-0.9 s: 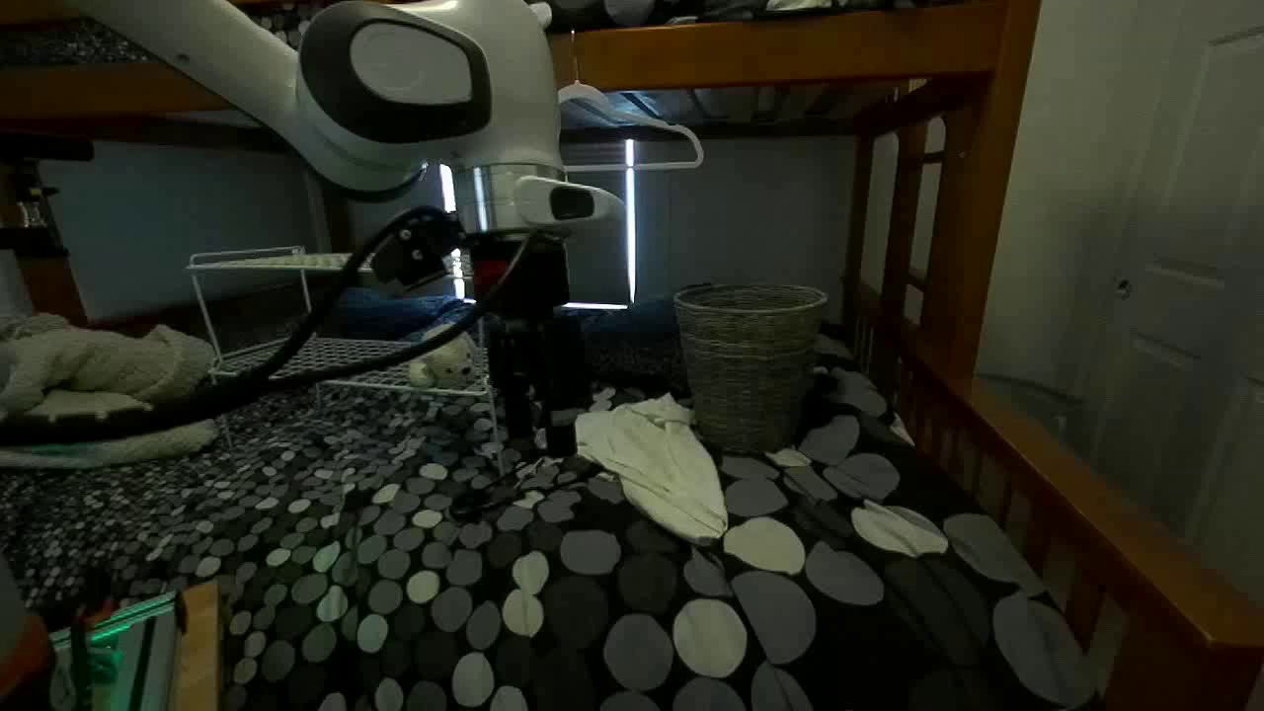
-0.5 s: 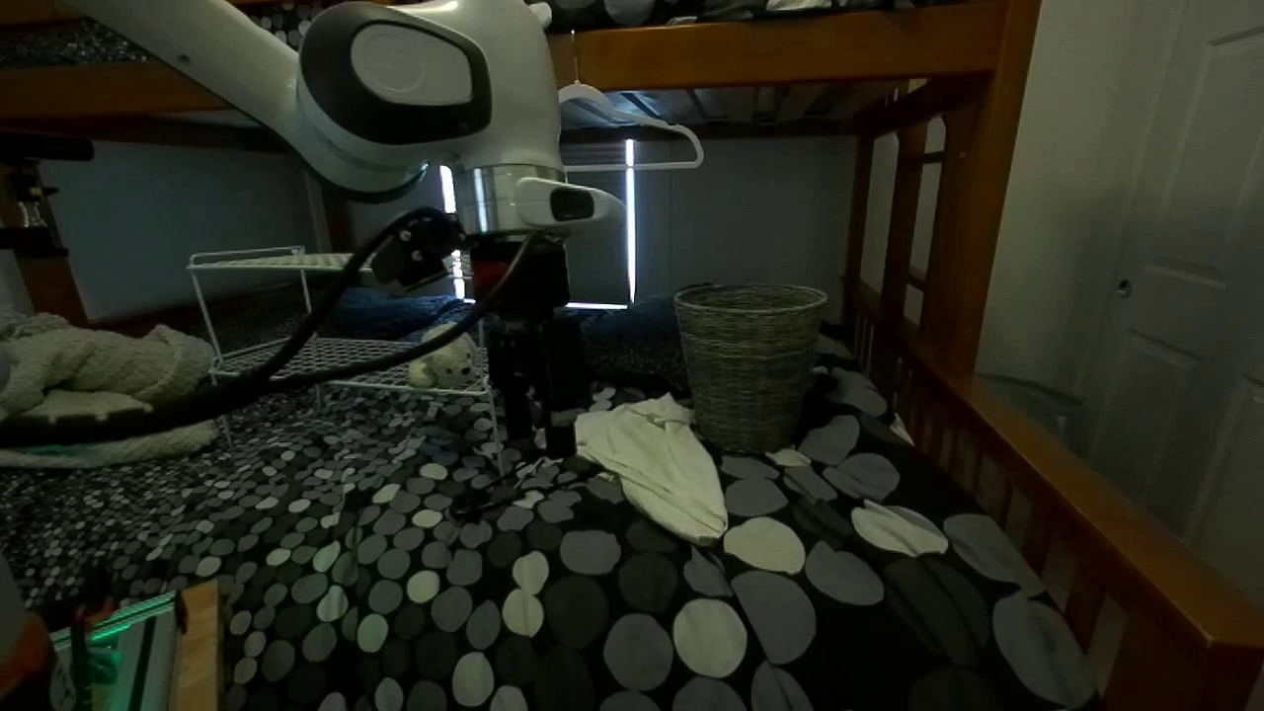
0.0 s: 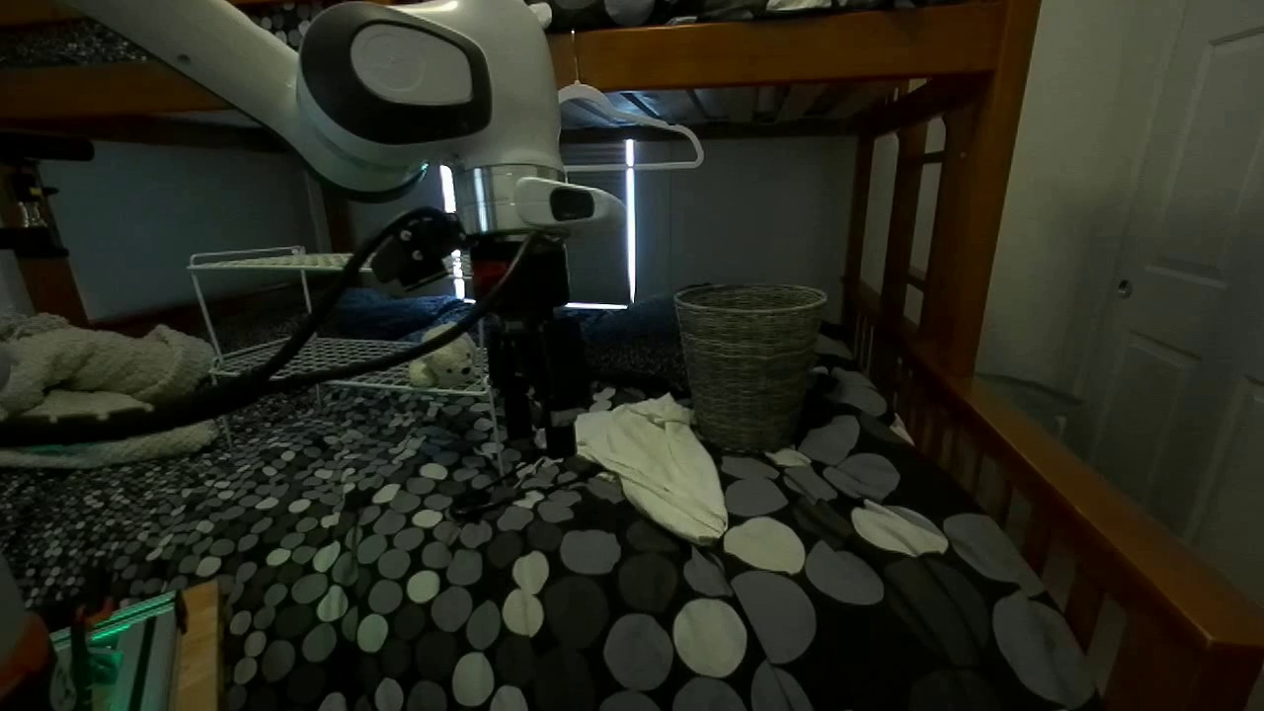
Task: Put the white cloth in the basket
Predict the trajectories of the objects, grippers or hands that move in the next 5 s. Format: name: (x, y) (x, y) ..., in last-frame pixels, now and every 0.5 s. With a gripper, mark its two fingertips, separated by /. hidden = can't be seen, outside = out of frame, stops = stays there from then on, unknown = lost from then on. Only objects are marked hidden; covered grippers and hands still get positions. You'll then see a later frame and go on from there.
gripper: (564, 453)/(523, 438) (541, 411)/(490, 404) (567, 403)/(505, 404) (582, 431)/(518, 434) (584, 426)/(520, 429) (617, 418)/(557, 422) (643, 437)/(589, 439) (661, 451)/(610, 451) (664, 463)/(618, 462) (650, 472)/(632, 471) (645, 443)/(642, 443)

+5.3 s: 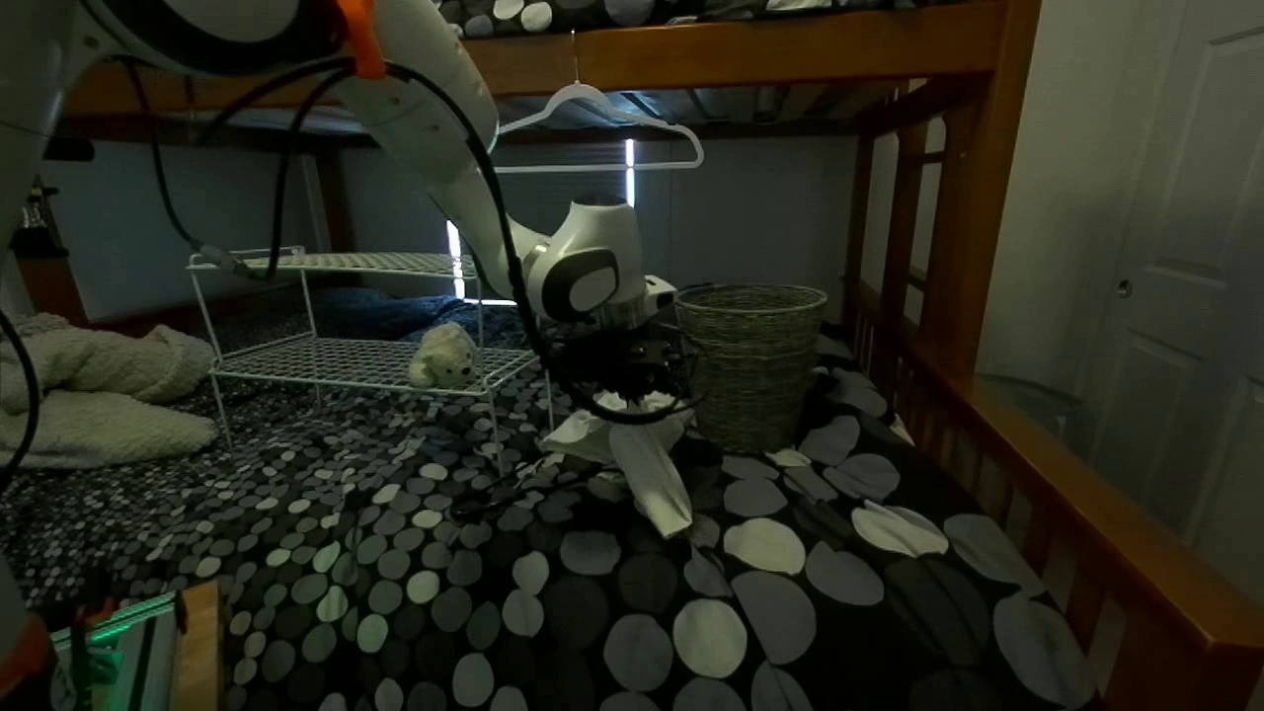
white cloth: (636, 450) (659, 406) (682, 361) (706, 314) (745, 221) (758, 154) (715, 180) (722, 221) (730, 263) (737, 302) hidden
gripper: (637, 410)/(634, 410) (659, 320)/(656, 321) (696, 200)/(693, 201) (697, 175)/(694, 176) (742, 38)/(739, 40) outside outside (760, 68)/(757, 70) (767, 149)/(765, 150) (718, 188)/(708, 193) (713, 207)/(677, 223)

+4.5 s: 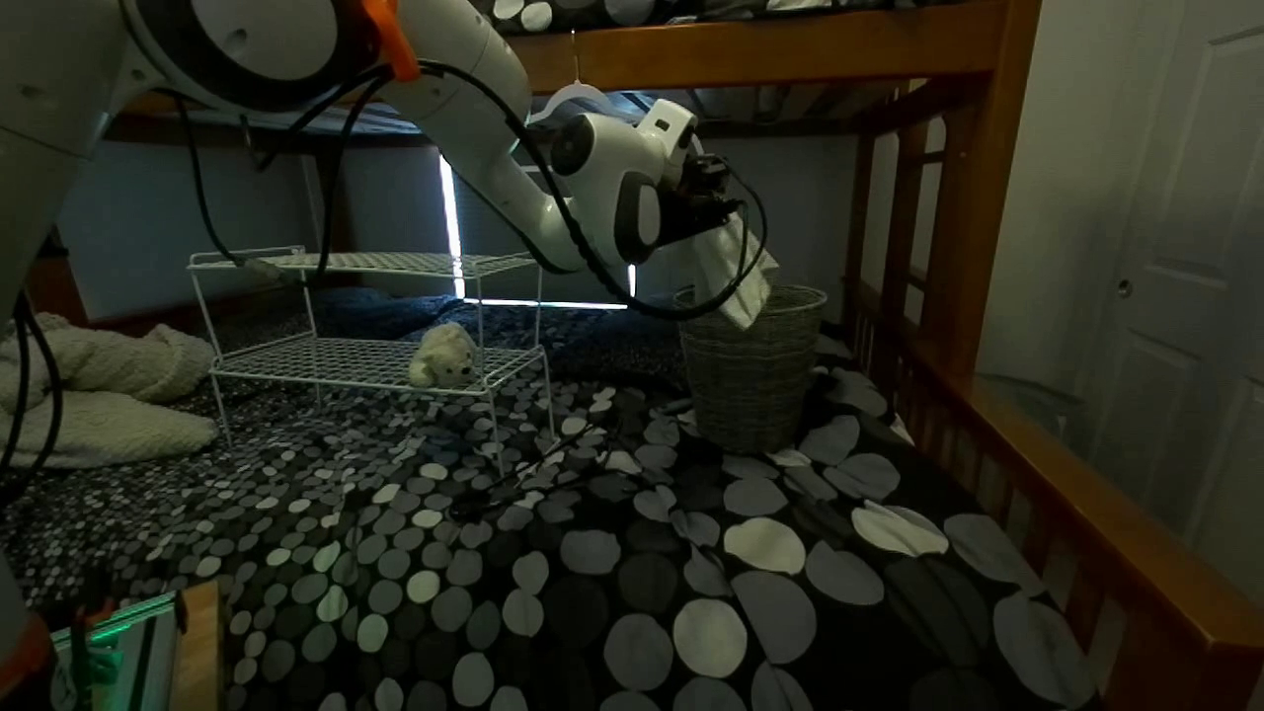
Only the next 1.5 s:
gripper: (720, 188)/(711, 191) (715, 206)/(680, 222) (678, 231)/(629, 245) (659, 227)/(606, 232)

